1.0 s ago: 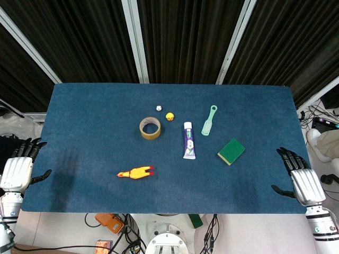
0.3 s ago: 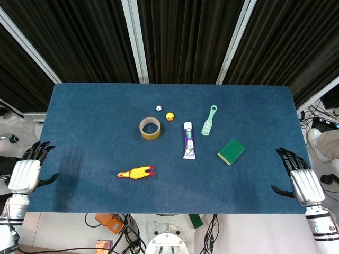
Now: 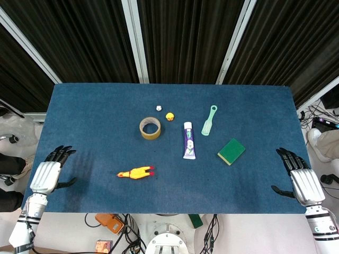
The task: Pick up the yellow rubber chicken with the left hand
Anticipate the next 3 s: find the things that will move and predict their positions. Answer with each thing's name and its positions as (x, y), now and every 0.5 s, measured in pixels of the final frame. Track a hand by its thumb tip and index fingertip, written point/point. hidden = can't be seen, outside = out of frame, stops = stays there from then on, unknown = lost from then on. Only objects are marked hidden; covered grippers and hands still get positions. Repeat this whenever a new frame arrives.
left robot hand: (76, 178)/(76, 151) (104, 181)/(107, 155) (121, 184)/(128, 158) (129, 184)/(138, 160) (135, 183)/(144, 164) (136, 179)/(141, 168) (132, 174)/(137, 163)

